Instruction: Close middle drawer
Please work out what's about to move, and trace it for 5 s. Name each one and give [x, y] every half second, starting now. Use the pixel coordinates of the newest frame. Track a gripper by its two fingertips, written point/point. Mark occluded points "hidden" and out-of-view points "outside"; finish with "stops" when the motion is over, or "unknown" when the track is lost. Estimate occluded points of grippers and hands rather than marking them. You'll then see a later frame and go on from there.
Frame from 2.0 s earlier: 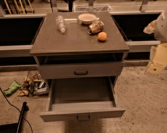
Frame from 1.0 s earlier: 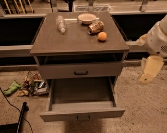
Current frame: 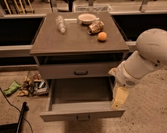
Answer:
robot gripper: [109, 73]/[111, 108] [109, 75]/[111, 110] [109, 82]/[111, 116] [107, 93]/[108, 117] [105, 103]/[105, 117] [104, 110]/[104, 113] [103, 112]/[103, 115] [99, 119]/[100, 122] [97, 123]/[98, 126] stops

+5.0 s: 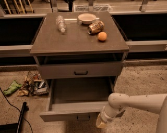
gray drawer with black handle: [82, 99] [82, 97] [82, 96] [82, 95] [82, 95] [82, 95] [82, 94] [81, 90] stops
robot gripper: [97, 124]/[97, 127] [97, 118]/[100, 130] [97, 111]/[103, 132] [97, 112]/[102, 131] [97, 115]/[100, 125] [98, 115]/[99, 121] [98, 111]/[101, 123] [99, 104]/[103, 125] [99, 102]/[104, 126] [100, 103]/[103, 118] [103, 104]/[103, 108]

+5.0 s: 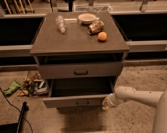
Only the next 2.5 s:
gray drawer with black handle: [81, 89] [81, 88] [81, 86] stops
robot gripper: [103, 104]/[103, 108] [103, 103]/[104, 105] [103, 99]/[104, 101] [102, 99]/[103, 101] [102, 98]/[103, 104] [103, 96]/[103, 106]

